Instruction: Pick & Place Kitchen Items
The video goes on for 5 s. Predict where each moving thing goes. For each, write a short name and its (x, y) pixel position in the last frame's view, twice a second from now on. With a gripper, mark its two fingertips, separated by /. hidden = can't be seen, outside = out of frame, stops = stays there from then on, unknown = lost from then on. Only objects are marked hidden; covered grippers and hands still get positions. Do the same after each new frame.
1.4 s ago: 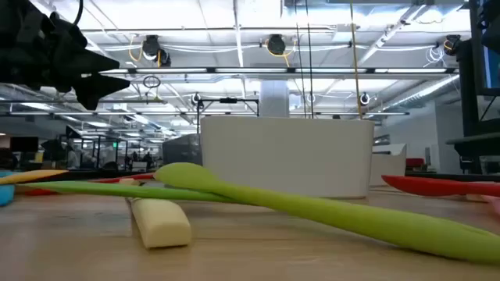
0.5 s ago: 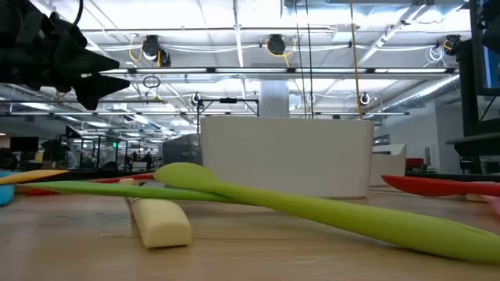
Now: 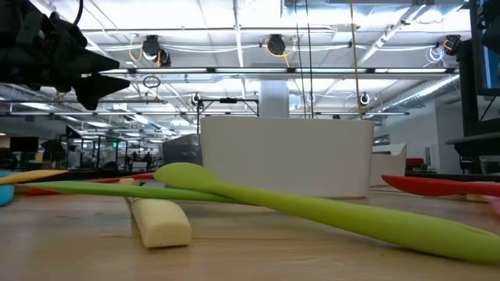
robot's right gripper: outside outside (396, 33)/(396, 33) outside outside (367, 13)/(367, 13) (365, 16)/(364, 16) (365, 16)/(364, 17) (365, 16)/(364, 17) (371, 42)/(370, 42) (369, 37)/(369, 37)

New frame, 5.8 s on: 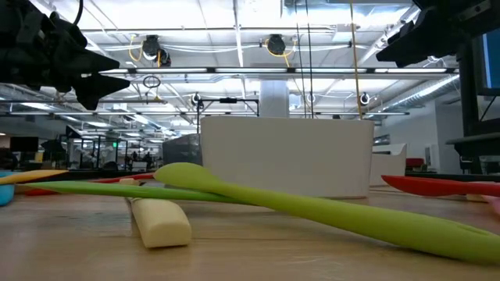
robot's left gripper: (129, 83)/(118, 66) (129, 83)/(118, 66) (129, 83)/(118, 66) (129, 83)/(118, 66) (129, 83)/(118, 66) (132, 73)/(124, 51) (131, 64)/(122, 39) (131, 62)/(121, 36) (131, 62)/(121, 37) (131, 66)/(122, 41) (131, 66)/(122, 41)
robot's right gripper: (376, 55)/(376, 55) (376, 55)/(376, 55) (424, 67)/(424, 68) (439, 66)/(438, 66) (375, 50)/(375, 50) (372, 45)/(371, 46) (370, 49)/(370, 49) (389, 70)/(389, 71) outside outside outside

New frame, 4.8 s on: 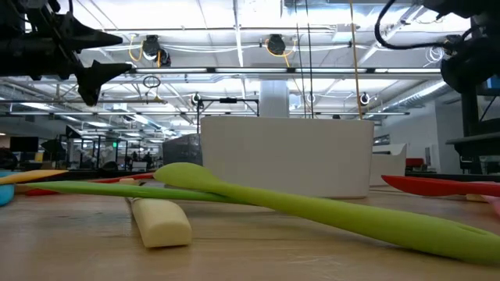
brown wooden spoon: hidden hidden hidden hidden hidden (461, 125) (436, 106) (393, 85) (345, 105) hidden hidden
robot's left gripper: (131, 66)/(122, 42) (131, 66)/(122, 42) (131, 67)/(122, 42) (131, 67)/(122, 43) (131, 66)/(122, 42) (131, 60)/(121, 34) (132, 60)/(124, 36) (133, 68)/(129, 45) (132, 71)/(131, 50) stops
robot's right gripper: outside outside outside outside outside outside (489, 103)/(491, 105) (418, 98)/(417, 97) (370, 105)/(368, 104) (368, 126)/(364, 125) (362, 132)/(358, 130)

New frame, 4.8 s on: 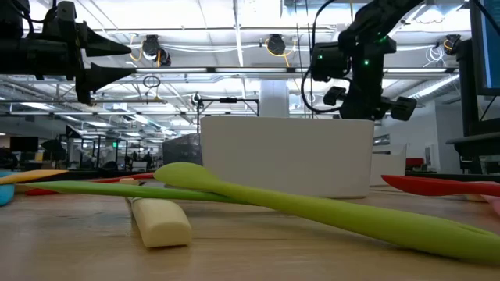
robot's right gripper: (367, 132)/(363, 130) (354, 135)/(349, 133) (350, 120)/(345, 118) (389, 109)/(387, 108) (456, 95)/(456, 96) (480, 83)/(490, 88) (474, 87)/outside outside outside outside outside

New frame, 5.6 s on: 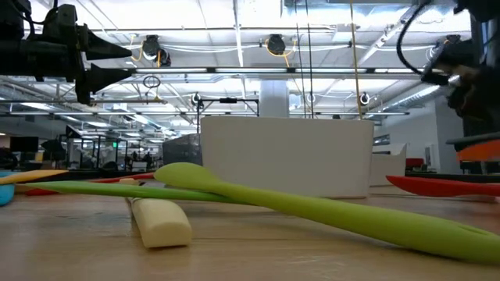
orange silicone spatula: (486, 151) (441, 37) (348, 34) (340, 51) (327, 78) (319, 96) (314, 96) (306, 109) hidden hidden hidden
robot's right gripper: outside (406, 48)/(408, 52) (321, 23)/(321, 26) (317, 48)/(317, 50) (311, 80)/(310, 82) (309, 99)/(309, 100) (307, 102)/(306, 104) (300, 114)/(299, 116) (288, 110)/(287, 115) (294, 102)/(293, 106) (303, 63)/(303, 65)

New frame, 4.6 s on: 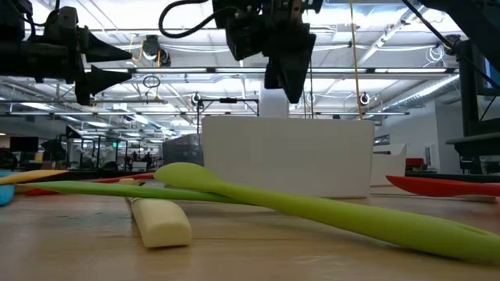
robot's right gripper: (296, 95)/(295, 100) (310, 51)/(310, 53) (362, 9)/(361, 12) (454, 11)/(452, 15) outside outside outside outside outside outside outside

